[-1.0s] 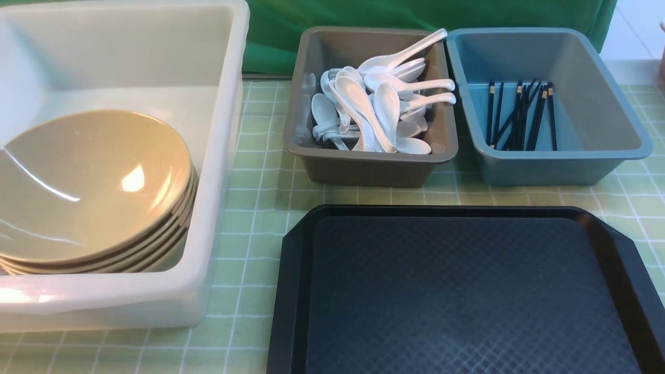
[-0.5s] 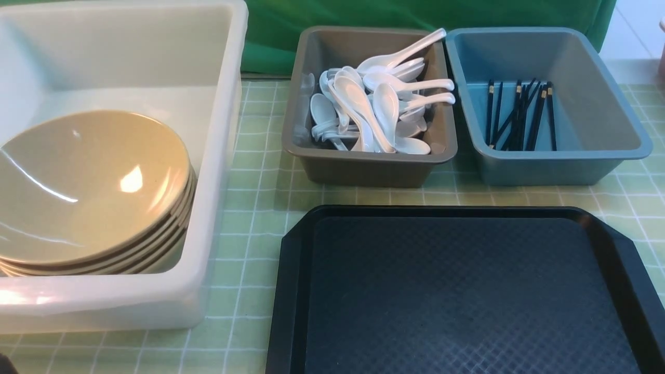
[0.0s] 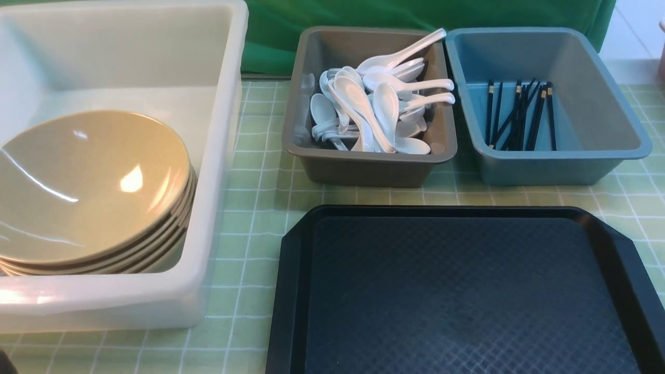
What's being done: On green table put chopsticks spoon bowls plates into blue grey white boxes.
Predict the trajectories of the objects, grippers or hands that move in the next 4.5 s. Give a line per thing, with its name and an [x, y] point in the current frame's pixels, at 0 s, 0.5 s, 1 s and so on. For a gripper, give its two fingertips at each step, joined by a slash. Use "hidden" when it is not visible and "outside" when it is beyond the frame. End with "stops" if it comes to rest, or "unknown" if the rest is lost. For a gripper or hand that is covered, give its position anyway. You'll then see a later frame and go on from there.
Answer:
robot's left gripper: outside [75, 342]/[75, 342] [76, 341]/[76, 341] [42, 336]/[42, 336] stops

